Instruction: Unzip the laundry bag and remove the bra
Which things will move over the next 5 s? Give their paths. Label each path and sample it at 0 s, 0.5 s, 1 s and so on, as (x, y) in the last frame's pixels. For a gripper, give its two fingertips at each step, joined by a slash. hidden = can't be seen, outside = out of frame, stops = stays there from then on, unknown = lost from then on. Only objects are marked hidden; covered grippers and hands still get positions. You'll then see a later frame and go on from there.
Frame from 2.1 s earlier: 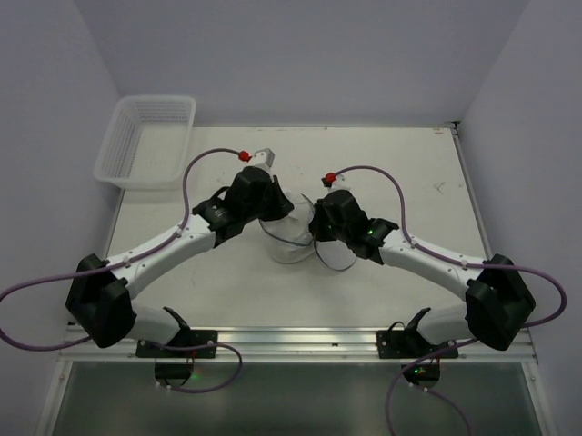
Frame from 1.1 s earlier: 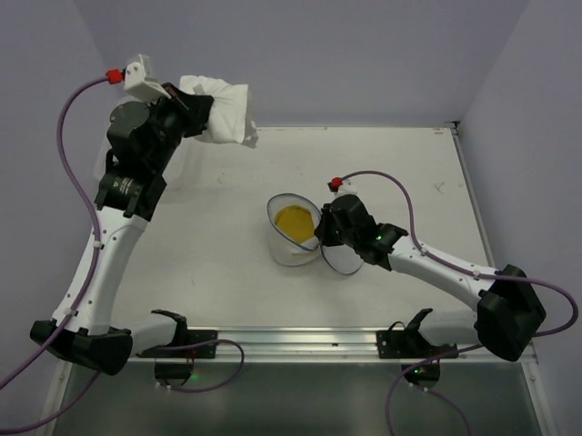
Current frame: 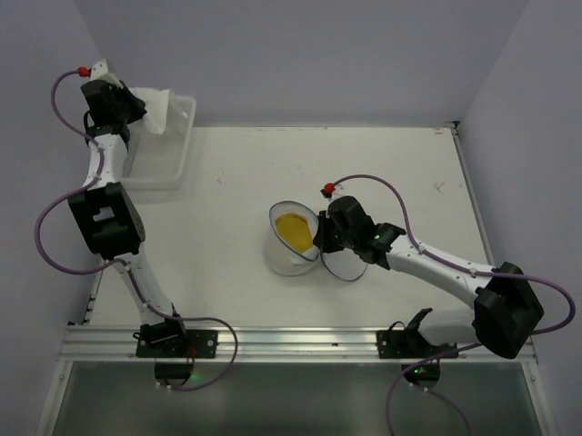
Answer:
white bra: (156, 113) (157, 151) (157, 152) (157, 152) (157, 152) (157, 152) (157, 152) (157, 152) (157, 152) (157, 152) hidden
yellow bra: (294, 233) (294, 233) (294, 233) (294, 233) (294, 233) (294, 234) (297, 235) (302, 232) (303, 221) (284, 173) (221, 109)
robot's left gripper: (142, 103)/(142, 103) (138, 163)/(156, 154) (163, 131)/(189, 119) (287, 197)/(306, 197) (285, 224)/(302, 224) (277, 234)/(300, 236) (290, 240)/(290, 240) (297, 224)/(297, 224) (300, 214)/(300, 214) (280, 148)/(280, 148) (191, 77)/(191, 77)

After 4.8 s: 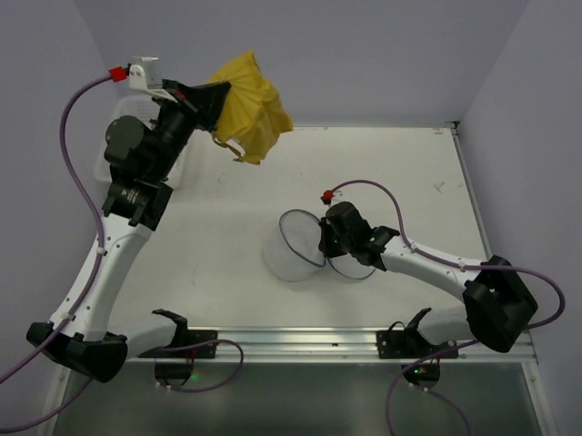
yellow bra: (250, 108) (171, 109) (137, 113) (154, 153) stops
robot's left gripper: (227, 82)/(227, 82) (139, 82)/(139, 82) (133, 103)/(133, 103) (136, 150)/(152, 145) (174, 140)/(202, 132) (245, 227)/(268, 225) (254, 253)/(273, 251) (254, 250)/(262, 249) (262, 231)/(262, 231) (287, 229)/(287, 229) (285, 241)/(285, 241)
robot's right gripper: (321, 246)/(321, 246) (319, 249)/(319, 249) (318, 246)/(319, 246) (316, 246)/(317, 246) (305, 241)/(322, 236) (353, 234)/(379, 244) (354, 253)/(376, 268) (354, 261)/(356, 262) (366, 227)/(367, 228) (335, 231)/(335, 231) (305, 240)/(305, 240)

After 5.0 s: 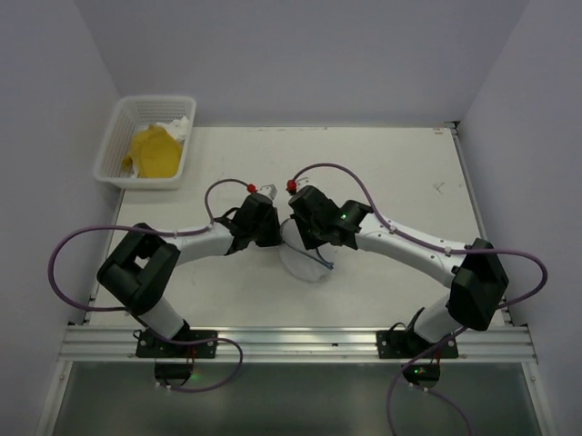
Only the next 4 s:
robot's left gripper: (285, 240)/(285, 240) (285, 242)/(285, 242) (282, 242)/(283, 242) (249, 240)/(269, 233) (206, 236)/(233, 224) (186, 211)/(215, 199) (131, 191)/(167, 176) (84, 224)/(123, 204) (95, 242)/(131, 223)
robot's right gripper: (307, 239)/(307, 239) (289, 252)/(289, 251) (294, 270)/(294, 270) (289, 274)/(289, 274) (274, 276)/(285, 265) (257, 250)/(283, 230) (371, 171)/(410, 174) (435, 191)/(477, 199) (440, 206)/(480, 214)

